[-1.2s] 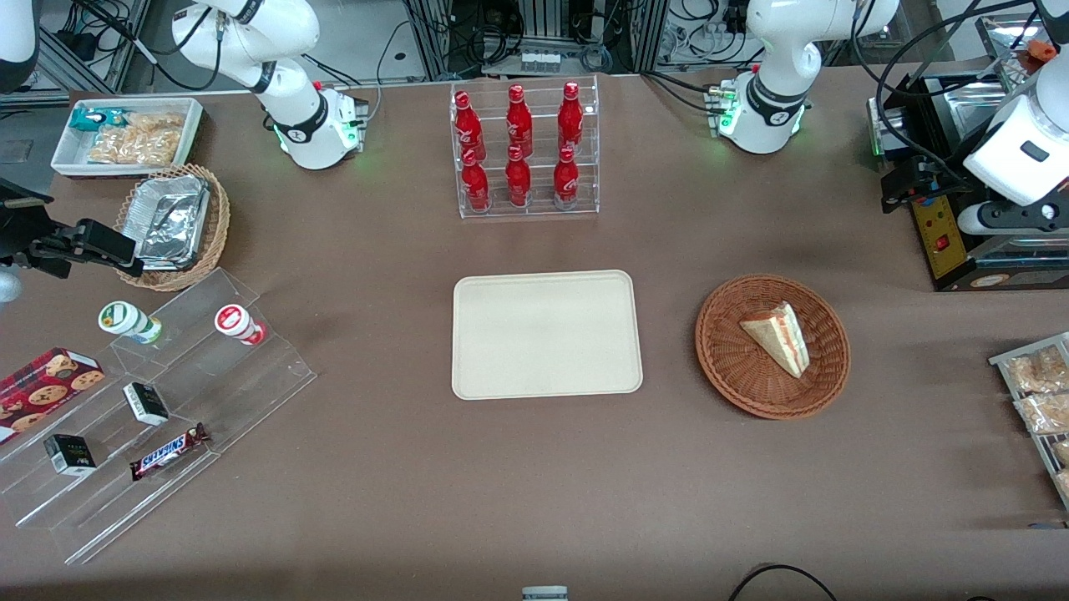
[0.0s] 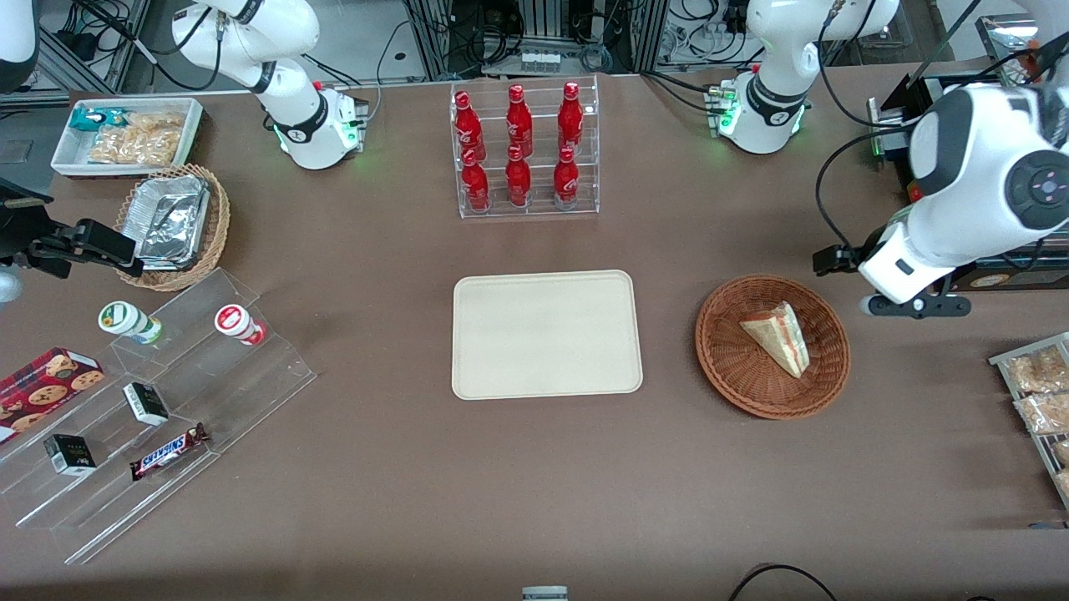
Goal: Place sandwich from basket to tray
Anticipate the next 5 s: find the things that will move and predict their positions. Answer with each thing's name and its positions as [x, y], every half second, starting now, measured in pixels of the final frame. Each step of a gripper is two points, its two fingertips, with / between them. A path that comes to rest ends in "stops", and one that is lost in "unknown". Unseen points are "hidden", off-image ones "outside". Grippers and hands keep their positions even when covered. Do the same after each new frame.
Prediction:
wrapped triangular sandwich: [777, 337] [777, 337] [777, 337] [777, 337] [778, 336] [767, 339] [704, 349] [621, 347] [561, 327] [544, 328] [543, 334]
gripper: [821, 271]/[877, 271] [793, 301]/[842, 293] [772, 325]/[806, 298] [768, 334]/[798, 304] [769, 334]/[780, 318] [781, 321]/[788, 316] [708, 330]/[715, 328] [627, 330]/[634, 328] [556, 302]/[563, 301] [541, 313]/[548, 312] [530, 320]/[553, 315]

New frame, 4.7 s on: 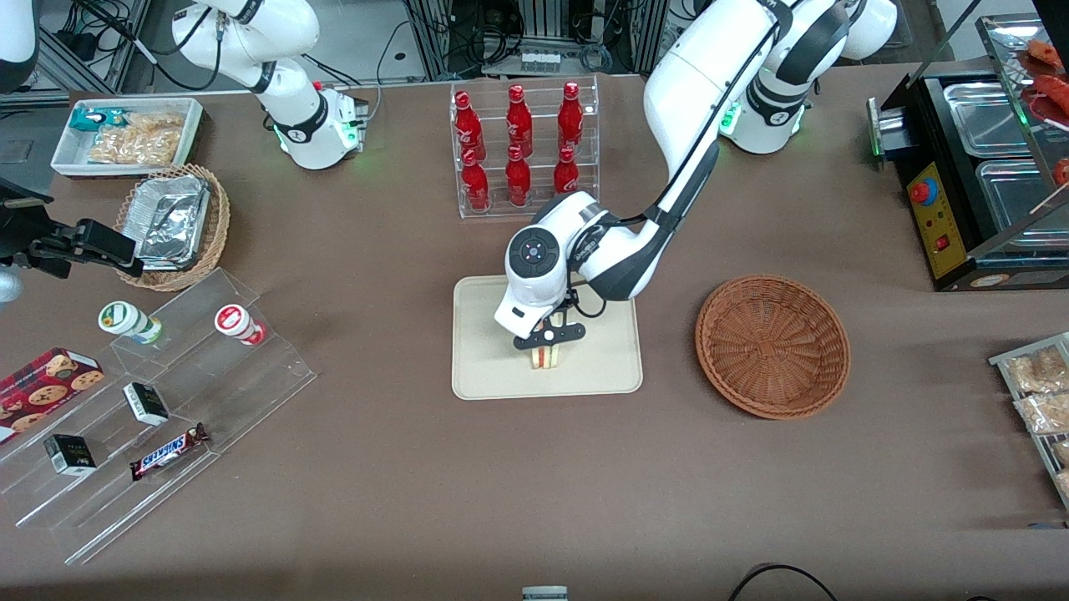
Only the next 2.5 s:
gripper: [540, 316]/[548, 314] [524, 325]/[563, 315] [555, 309]/[603, 293] [634, 321]/[684, 303] [720, 300]/[776, 290] [810, 262]/[873, 261]

